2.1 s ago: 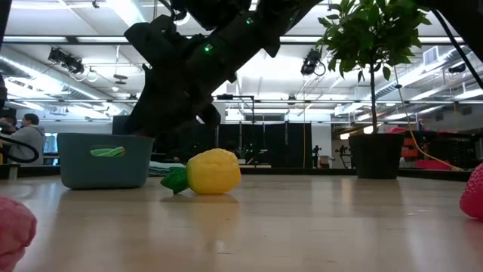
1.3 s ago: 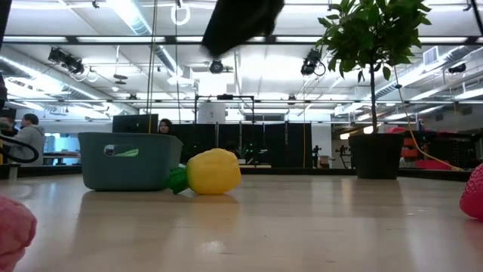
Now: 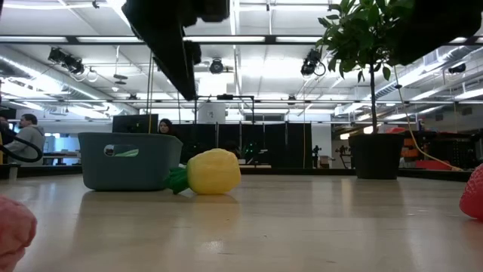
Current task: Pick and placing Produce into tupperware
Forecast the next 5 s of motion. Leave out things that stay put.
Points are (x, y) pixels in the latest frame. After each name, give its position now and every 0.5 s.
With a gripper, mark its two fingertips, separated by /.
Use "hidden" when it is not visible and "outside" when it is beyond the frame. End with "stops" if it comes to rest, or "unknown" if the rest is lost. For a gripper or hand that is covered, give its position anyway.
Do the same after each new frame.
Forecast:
yellow plush pineapple: (205, 173) (205, 173) (206, 173) (209, 173) (211, 174) (206, 165) (181, 143) (142, 123) (140, 126) (133, 137) (130, 139)
robot's left gripper: (192, 100)/(183, 84) (206, 131)/(205, 115) (215, 168)/(214, 156) (218, 175)/(217, 163) (220, 184)/(218, 173) (218, 182)/(215, 170) (200, 130)/(197, 114) (146, 92)/(140, 88) (154, 135)/(149, 133) (155, 136)/(147, 132) (223, 44)/(230, 16)

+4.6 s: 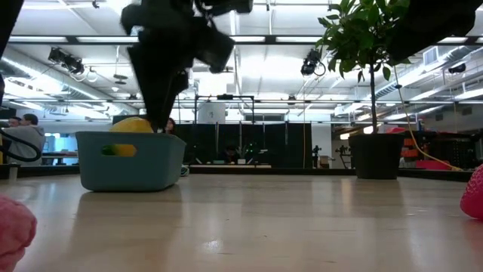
pink plush produce: (9, 233) (9, 233) (9, 233) (9, 233) (9, 233) (9, 233) (61, 169) (145, 47) (159, 85) hidden hidden
robot's left gripper: (160, 130)/(154, 125) (227, 9)/outside outside (82, 59)/outside (15, 178)/outside outside (27, 227)/outside (138, 41)/(136, 39) (165, 88)/(165, 88) (169, 142)/(169, 143) (152, 136)/(149, 140)
robot's right gripper: (388, 54)/(394, 60) (388, 54)/(393, 60) (387, 51)/(392, 59) (379, 40)/(386, 52) (375, 32)/(382, 48) (372, 27)/(379, 44) (372, 27)/(378, 43) (372, 27)/(378, 43) (375, 27)/(380, 44) stops

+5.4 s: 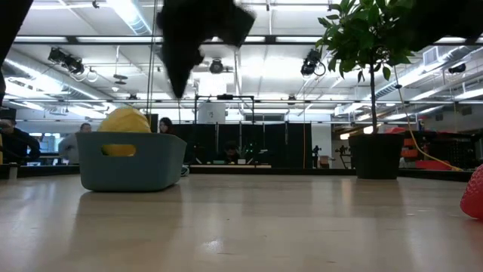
robot's left gripper: (175, 102)/(177, 94) outside outside (283, 36)/(293, 20) (274, 45)/(280, 32) (286, 38)/(295, 23) (326, 1)/outside outside outside outside outside
robot's right gripper: (411, 30)/(411, 51) outside outside outside (477, 121)/outside (443, 110)/(453, 135) (454, 101)/(470, 130) outside (477, 106)/outside outside outside

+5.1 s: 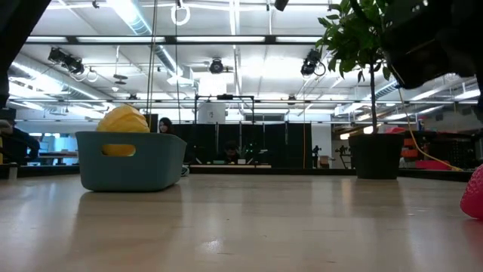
yellow plush pineapple: (123, 134) (123, 134) (123, 134) (123, 134) (123, 134) (123, 134) (123, 134) (118, 136) (111, 139) stops
red plush strawberry: (478, 193) (478, 195) (478, 195) (457, 140) (386, 64) (288, 80) (191, 96) (138, 116) (143, 140) (139, 153) (139, 153)
robot's left gripper: outside outside outside (322, 9)/outside (197, 34)/(198, 25) (180, 4)/outside outside outside stops
robot's right gripper: outside outside outside outside (309, 37)/(324, 82) (187, 21)/(203, 51) (145, 79)/(163, 95) (121, 123)/(142, 131) (127, 123)/(154, 133) (144, 108)/(170, 119) (156, 90)/(160, 93)

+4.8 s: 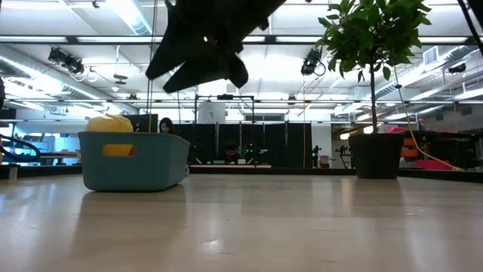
blue-gray plastic basket: (134, 161) (134, 161) (134, 161) (134, 161) (134, 161) (134, 161) (139, 161) (173, 162) (229, 162) (269, 162) (269, 162)
yellow plush pineapple: (111, 139) (111, 139) (111, 139) (111, 139) (111, 139) (111, 139) (116, 139) (142, 139) (194, 138) (240, 138) (240, 138)
robot's left gripper: outside outside (138, 21)/(139, 21) (43, 52)/(43, 51) (70, 152)/(70, 152) (103, 161)/(103, 161) (116, 170)/(116, 170) (152, 175)/(152, 175) (207, 166)/(207, 166) (237, 131)/(239, 130) (270, 58)/(279, 50)
robot's right gripper: (151, 76)/(167, 89) (156, 99)/(157, 99) (192, 60)/(192, 60) outside outside outside outside outside outside outside outside

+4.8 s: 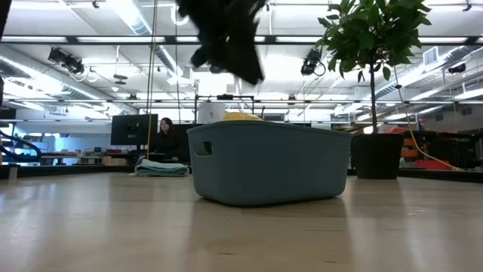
red plush fruit: hidden hidden hidden hidden hidden hidden hidden hidden hidden (302, 69) (301, 114)
robot's left gripper: (253, 87)/(261, 83) (274, 48)/(284, 39) (272, 50)/(281, 42) (272, 50)/(281, 42) (272, 50)/(281, 42) (272, 50)/(281, 42) (272, 50)/(281, 43) outside outside outside outside
robot's right gripper: outside outside outside outside outside outside outside outside outside (292, 69)/(303, 86) (288, 111)/(298, 124)

